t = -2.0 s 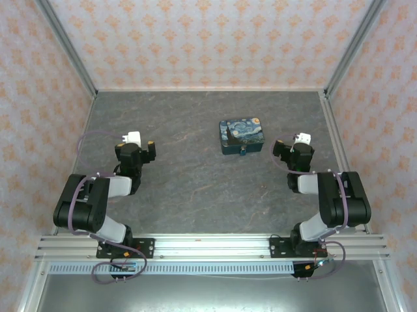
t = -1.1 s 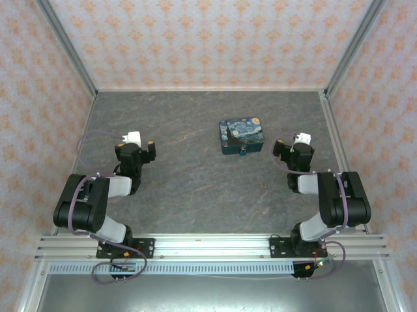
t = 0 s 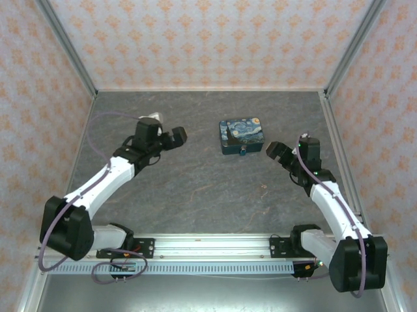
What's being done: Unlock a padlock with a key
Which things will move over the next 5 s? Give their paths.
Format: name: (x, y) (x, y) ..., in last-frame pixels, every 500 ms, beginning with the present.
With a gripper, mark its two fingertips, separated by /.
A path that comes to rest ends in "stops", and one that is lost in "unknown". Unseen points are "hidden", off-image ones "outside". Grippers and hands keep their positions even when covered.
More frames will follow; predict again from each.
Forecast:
small silver key: (264, 187) (264, 187) (264, 187) (264, 187) (263, 187) (257, 185) hidden (236, 140) (216, 135) stops
robot's left gripper: (162, 137)/(183, 132) (183, 144)/(204, 140) (183, 142)/(204, 138) (182, 142)/(203, 138) (182, 142)/(203, 138) (182, 142)/(203, 138) (189, 143)/(206, 133) (208, 147)/(212, 128) (217, 146)/(216, 129) (217, 145)/(215, 130) (216, 143)/(215, 132)
robot's right gripper: (268, 149)/(286, 155) (263, 180)/(275, 183) (258, 184)/(267, 186) (259, 185)/(266, 186) (261, 186)/(264, 186) (261, 184)/(261, 184) (248, 168)/(248, 168) (238, 140)/(238, 140) (216, 134)/(216, 134) (212, 136)/(212, 136) (213, 136)/(213, 136)

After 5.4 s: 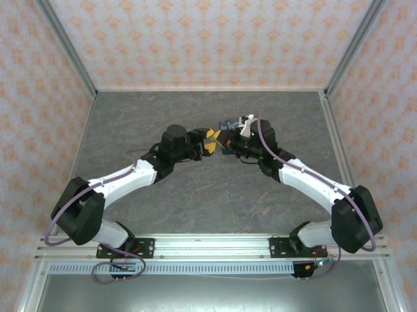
small silver key: (212, 138) (213, 138) (214, 140) (215, 141) (216, 142) (216, 118) (211, 111) (212, 108) (212, 108) (212, 108) hidden
robot's left gripper: (216, 142)/(215, 132) (216, 139)/(215, 136) (216, 139)/(216, 137) (216, 140)/(216, 138) (216, 139)/(216, 139) (213, 107)/(213, 107) (212, 97)/(212, 97) (212, 95)/(212, 95) (212, 95)/(212, 95) (213, 95)/(213, 95) (210, 99)/(214, 97)
robot's right gripper: (212, 137)/(213, 137) (213, 139)/(213, 139) (215, 140)/(215, 140) (216, 140)/(216, 140) (215, 140)/(217, 141) (221, 126)/(225, 127) (220, 110)/(221, 107) (211, 114)/(212, 112) stops

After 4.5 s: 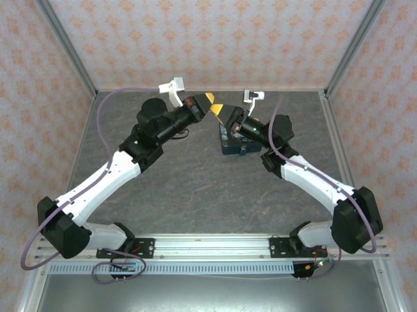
blue Starry Night tin box: (241, 136) (241, 136) (241, 136) (241, 136) (242, 136) (231, 142) (227, 145) stops
small teal padlock: (243, 151) hidden hidden (243, 151) (243, 151) (222, 157) (217, 159) (217, 159) (218, 159) hidden hidden
small silver key: (212, 108) hidden hidden hidden hidden hidden hidden (210, 162) (217, 163) hidden hidden
robot's left gripper: (213, 95)/(213, 95) (210, 98)/(214, 97) (202, 115)/(222, 108) (211, 145)/(231, 139) (211, 146)/(231, 141) (193, 147)/(213, 140) (186, 149)/(206, 143) (188, 155)/(207, 157) (198, 158)/(216, 161) (209, 161)/(223, 164) (215, 159)/(226, 162)
robot's right gripper: (210, 110)/(211, 110) (211, 112)/(211, 112) (233, 143)/(233, 143) (248, 156)/(248, 156) (247, 157)/(247, 157) (245, 159)/(245, 159) (239, 157)/(239, 157) (238, 155)/(238, 155) (232, 152)/(232, 152) (230, 148)/(230, 148) (231, 148)/(231, 148)

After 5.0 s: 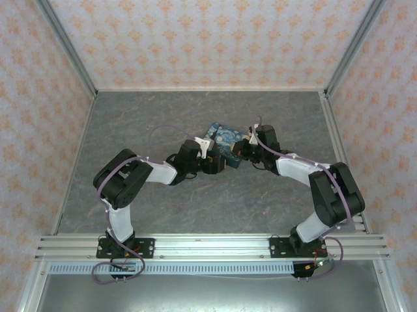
robot's left gripper: (215, 158)/(227, 162) (215, 158)/(226, 162) (218, 157)/(226, 161) (219, 156)/(226, 159) (220, 156)/(227, 159) (223, 158)/(228, 160) (224, 159)/(228, 160) (227, 162)/(230, 162) (231, 161)/(234, 159) stops
robot's right gripper: (231, 148)/(231, 148) (231, 148)/(231, 148) (231, 148)/(231, 148) (231, 148)/(231, 148) (231, 148)/(231, 148) (231, 148)/(231, 148) (234, 148)/(234, 148) (247, 158)/(247, 158) (240, 171)/(240, 171) (238, 172)/(239, 172) (237, 167)/(237, 167)

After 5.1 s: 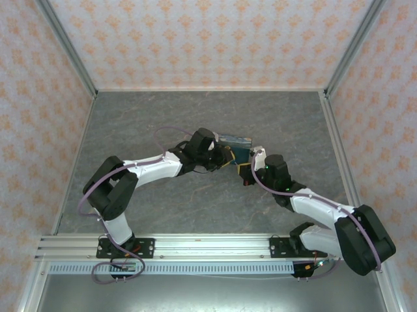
robot's right gripper: (237, 167)/(237, 167) (236, 166)/(236, 166) (235, 166)/(235, 165) (233, 163)/(233, 163) (233, 162)/(233, 162) (233, 162)/(233, 162) (233, 160)/(233, 160) (233, 159)/(233, 159) (232, 157)/(232, 157) (235, 161)/(238, 159) (240, 162)/(249, 155)

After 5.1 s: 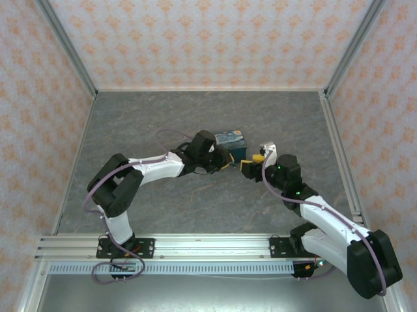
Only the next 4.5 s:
robot's left gripper: (232, 162)/(234, 161) (230, 164)/(232, 163) (230, 166)/(232, 164) (230, 165)/(232, 163) (225, 169)/(233, 163) (220, 171)/(228, 163) (228, 168)/(233, 161) (230, 169)/(235, 162) (231, 168)/(237, 161) (232, 166)/(235, 163)
robot's right gripper: (240, 164)/(250, 156) (232, 169)/(239, 163) (230, 172)/(234, 170) stops

